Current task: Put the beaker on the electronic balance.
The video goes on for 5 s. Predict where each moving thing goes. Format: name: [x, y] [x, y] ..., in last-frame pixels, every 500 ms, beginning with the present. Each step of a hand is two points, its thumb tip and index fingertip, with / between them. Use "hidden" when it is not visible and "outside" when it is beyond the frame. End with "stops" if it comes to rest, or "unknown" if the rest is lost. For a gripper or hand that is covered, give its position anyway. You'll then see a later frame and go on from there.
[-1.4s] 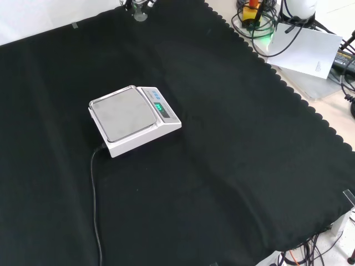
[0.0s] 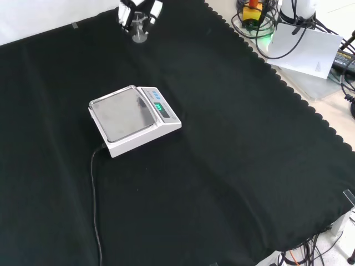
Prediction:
clear glass beaker: [139, 27] [136, 44] [132, 60] [130, 77] [129, 92] [128, 97] stops
white five-fingered robot hand: [145, 31]/[132, 33] [142, 47]/[129, 50] [139, 64]/[126, 67] [136, 80]/[124, 84] [135, 95]/[124, 100] [134, 100]/[124, 105] [136, 99]/[126, 104] [137, 102]/[126, 108] [143, 102]/[125, 110] [149, 101]/[124, 112] [146, 99]/[109, 109]

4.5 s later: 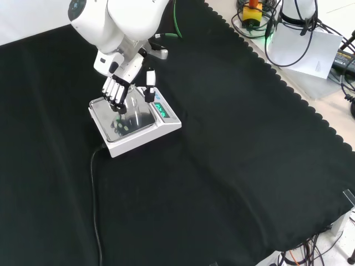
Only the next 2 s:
white five-fingered robot hand: [149, 101]/[124, 112] [146, 99]/[109, 109] [145, 78]/[104, 85] [145, 52]/[107, 55] [148, 25]/[125, 28]

